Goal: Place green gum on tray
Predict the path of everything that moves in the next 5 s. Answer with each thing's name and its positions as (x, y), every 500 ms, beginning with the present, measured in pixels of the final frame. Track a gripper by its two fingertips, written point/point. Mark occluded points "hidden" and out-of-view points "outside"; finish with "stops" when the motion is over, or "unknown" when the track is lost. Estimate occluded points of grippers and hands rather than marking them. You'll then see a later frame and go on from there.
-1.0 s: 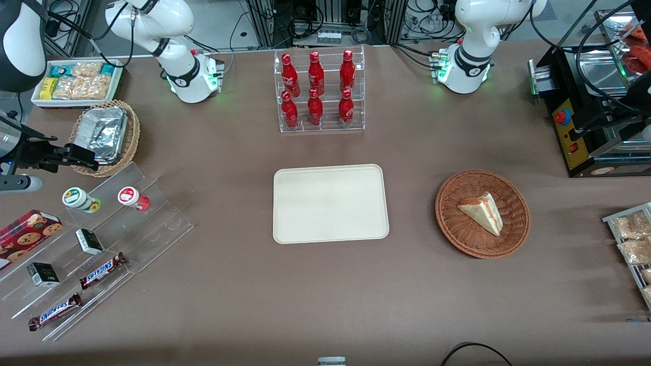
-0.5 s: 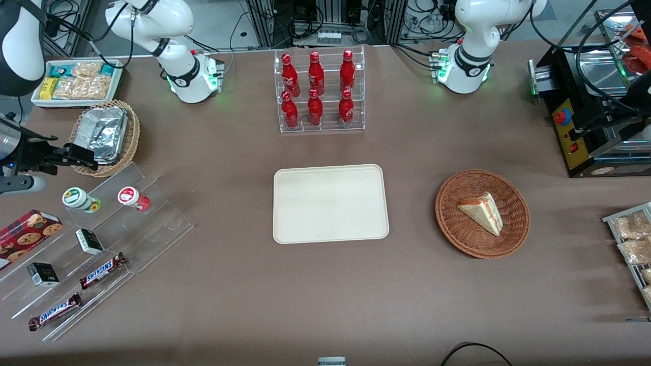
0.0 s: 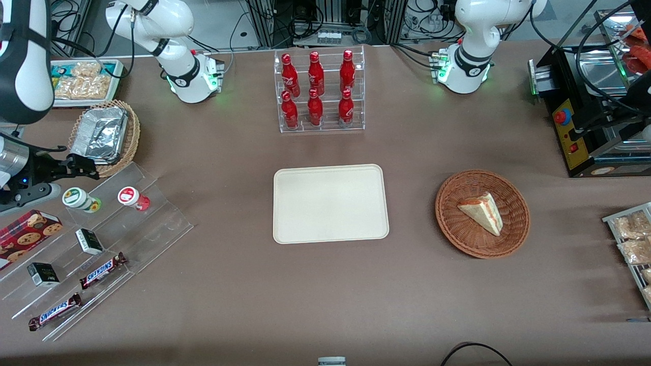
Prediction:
green gum bottle with white lid: (80, 199) (80, 199) (80, 199) (80, 199) (80, 199) (80, 199) (79, 200) (120, 200) (151, 200) hidden hidden
gripper: (62, 190)/(96, 177) (52, 207)/(81, 184) (48, 210)/(75, 186) (49, 209)/(76, 187) (59, 209)/(85, 187) (67, 209)/(89, 191) (68, 207)/(84, 193) (101, 207)/(118, 193) (173, 206)/(191, 196) (238, 210)/(257, 204) (288, 212)/(306, 210)

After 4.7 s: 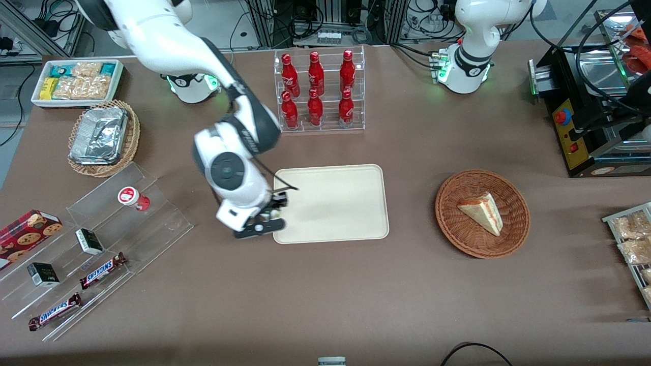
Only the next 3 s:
gripper: (261, 213)/(279, 208) (300, 211)/(318, 210) (315, 204)/(332, 203) (313, 207)/(335, 206) (309, 210)/(336, 206) (274, 204)/(304, 197) (195, 209)/(225, 196)

